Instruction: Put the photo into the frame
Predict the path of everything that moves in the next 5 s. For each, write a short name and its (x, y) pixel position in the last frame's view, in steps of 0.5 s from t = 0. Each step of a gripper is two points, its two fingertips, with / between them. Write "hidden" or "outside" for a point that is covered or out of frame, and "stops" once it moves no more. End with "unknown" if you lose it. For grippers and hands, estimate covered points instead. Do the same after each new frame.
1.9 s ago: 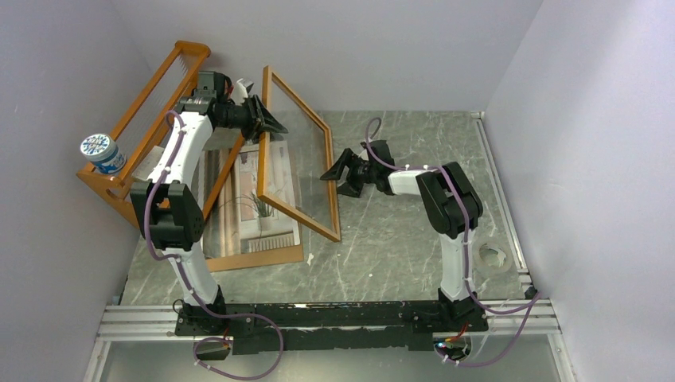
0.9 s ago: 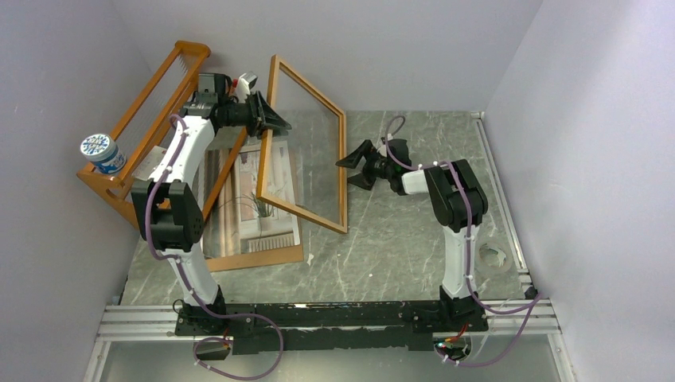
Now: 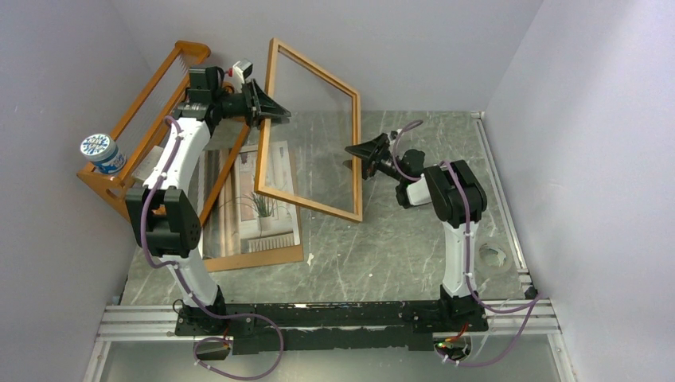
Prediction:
wooden picture frame: (314, 139) (313, 126) (311, 127) (313, 135) (315, 147) (314, 169) (310, 182) (309, 185) (308, 182) (305, 180) (300, 178)
clear plastic sheet: (314, 139) (313, 126) (311, 127) (313, 135) (315, 147) (314, 169) (310, 182) (309, 185) (308, 182) (305, 180) (300, 178)
robot's left gripper: (288, 119)/(290, 114) (276, 119)/(277, 115) (272, 127)/(272, 123) (274, 138)/(275, 129) (277, 152)/(278, 142) (273, 171)/(278, 161) (264, 184)/(270, 176) (260, 182)/(263, 178) (257, 177)/(261, 173) (253, 170)/(257, 167) (250, 163)/(254, 159)
robot's right gripper: (346, 148)/(344, 161) (357, 131)/(353, 140) (358, 125)/(356, 130) (358, 127)/(357, 131) (358, 151)/(359, 155) (353, 175)/(355, 182) (344, 183)/(349, 195) (339, 181)/(349, 194) (342, 181)/(358, 193) (345, 179)/(365, 188) (310, 188)/(325, 191)

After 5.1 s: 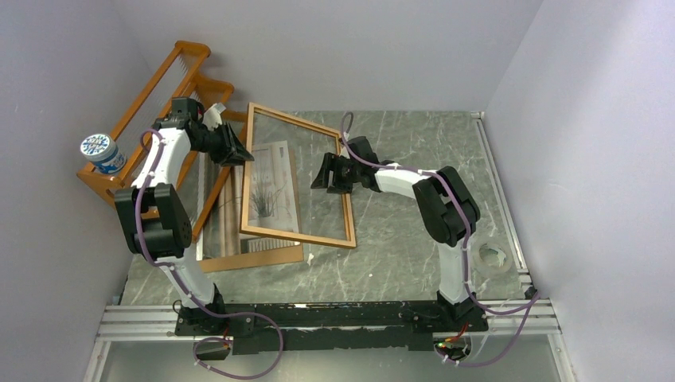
robot's left gripper: (249, 161)/(253, 158) (250, 155)/(253, 151) (254, 146)/(257, 143) (253, 146)/(256, 143) (251, 143)/(254, 141) (252, 137)/(254, 134) (252, 134)/(254, 130) (251, 141)/(253, 138) (252, 144)/(254, 141) (254, 149)/(256, 146) (253, 150)/(256, 147)
robot's right gripper: (312, 187)/(327, 191) (312, 184)/(328, 188) (315, 179)/(333, 185) (307, 167)/(327, 172) (299, 168)/(316, 174) (300, 166)/(318, 172) (301, 172)/(316, 176) (297, 176)/(318, 177) (293, 180)/(313, 181) (324, 155)/(348, 161) (329, 178)/(351, 179)

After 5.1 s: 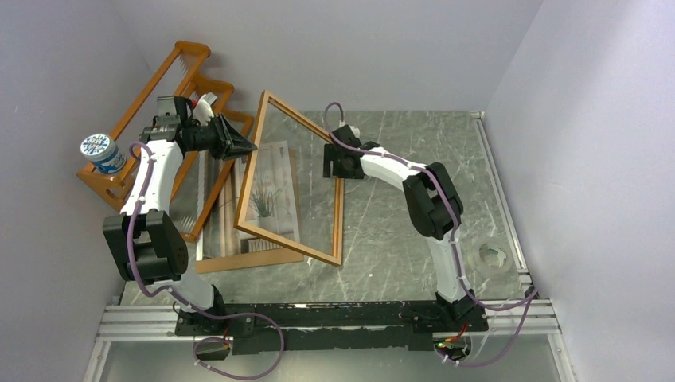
wooden picture frame: (296, 178) (296, 180) (294, 184) (294, 188) (292, 194) (292, 198) (292, 198) (290, 197) (286, 184) (281, 174) (279, 171)
clear plastic sheet: (296, 178) (296, 180) (294, 184) (294, 188) (292, 194) (292, 198) (292, 198) (290, 197) (286, 184) (281, 174) (279, 171)
robot's left gripper: (253, 150)/(256, 147) (252, 151)/(255, 148) (244, 162)/(248, 160) (238, 181)/(242, 178) (237, 184)/(249, 175) (254, 181)/(269, 170) (260, 187)/(275, 176) (270, 192)/(285, 181) (292, 198)/(306, 188) (315, 206)/(327, 200) (325, 211)/(331, 209)
robot's right gripper: (328, 176)/(349, 177) (342, 178)/(345, 178) (346, 177)/(352, 177) (346, 157)/(351, 158) (343, 151)/(344, 151) (336, 151)/(348, 154) (339, 194)/(355, 196) (344, 198)/(346, 198) (342, 181)/(345, 181) (340, 173)/(343, 174) (336, 172)/(339, 173)

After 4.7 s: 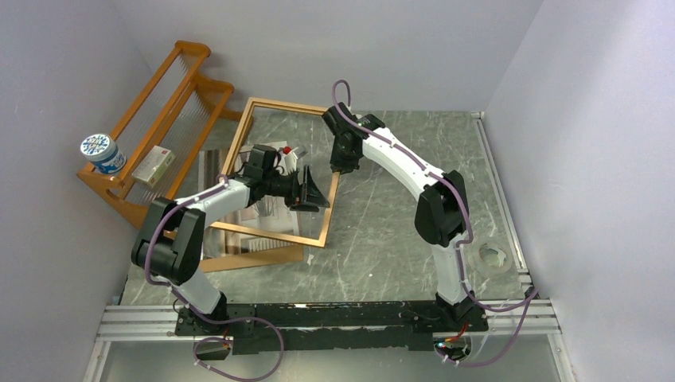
wooden picture frame: (280, 171) (278, 170) (277, 169) (280, 161) (283, 153) (297, 161) (313, 173) (321, 176) (330, 178) (333, 169) (332, 159)
clear plastic sheet: (280, 171) (278, 170) (277, 169) (280, 161) (283, 153) (297, 161) (313, 173) (321, 176) (330, 179) (332, 175) (331, 172)
robot's left gripper: (319, 209)/(329, 204) (327, 213)/(333, 210) (328, 214)/(332, 214) (327, 213)/(331, 212) (325, 205)/(333, 204) (302, 146)/(325, 148) (240, 143)/(266, 130) (232, 195)/(255, 178) (250, 214)/(270, 196) (260, 206)/(274, 192) (268, 206)/(278, 192)
robot's right gripper: (338, 171)/(341, 172) (337, 174)/(340, 174) (333, 176)/(336, 177) (327, 172)/(342, 180) (327, 165)/(332, 169) (324, 160)/(328, 163) (355, 181)/(359, 184) (367, 175)/(370, 177) (370, 172)/(372, 174) (374, 161)/(376, 164) (378, 147)/(378, 149)

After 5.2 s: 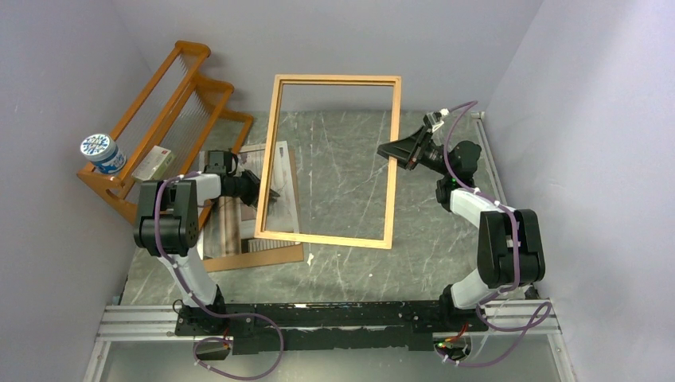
wooden picture frame: (332, 158) (328, 165) (347, 167) (375, 164) (370, 179) (361, 181) (362, 186) stops
clear plastic sheet: (330, 173) (326, 177) (317, 173) (301, 161) (277, 139) (268, 119) (277, 109) (289, 97) (297, 95) (303, 98) (327, 114)
robot's left gripper: (276, 199)/(278, 195) (278, 183)/(278, 183) (277, 171)/(277, 171) (271, 137)/(271, 137) (251, 110)/(251, 110) (250, 100)/(250, 100) (257, 94)/(257, 94) (264, 79)/(264, 79) (264, 69)/(264, 69) (265, 70)/(265, 69) (254, 108)/(266, 93)
robot's right gripper: (379, 147)/(378, 149) (379, 149)/(378, 152) (395, 144)/(395, 147) (415, 150)/(416, 153) (408, 163)/(409, 167) (395, 164)/(400, 173) (407, 160)/(425, 175) (376, 112)/(384, 122) (355, 96)/(355, 102) (358, 98)/(358, 98) (374, 115)/(374, 115)

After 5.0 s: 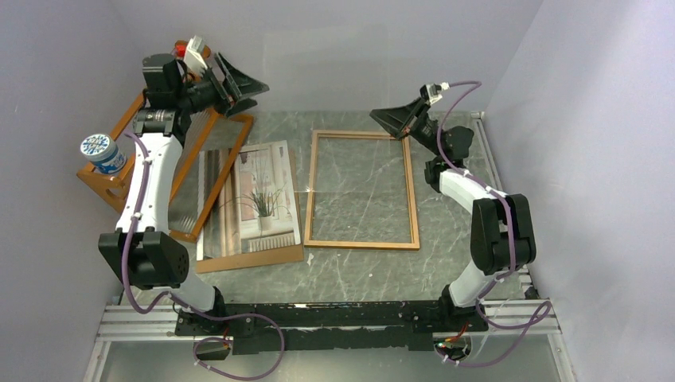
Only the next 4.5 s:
clear plastic sheet: (326, 112) (352, 148) (366, 167) (365, 181) (363, 184) stops
robot's left gripper: (256, 101)/(266, 86) (260, 157)/(274, 141) (290, 172)/(302, 161) (296, 177)/(307, 168) (301, 180)/(312, 172) (302, 180)/(312, 173) (302, 180)/(311, 174) (300, 181)/(310, 174) stops
robot's right gripper: (371, 111)/(371, 111) (393, 146)/(393, 146) (396, 161)/(396, 161) (394, 169)/(394, 169) (392, 172)/(392, 172) (391, 177)/(391, 178) (390, 181)/(392, 185) (389, 175)/(399, 190) (390, 177)/(400, 190) (388, 177)/(392, 183)

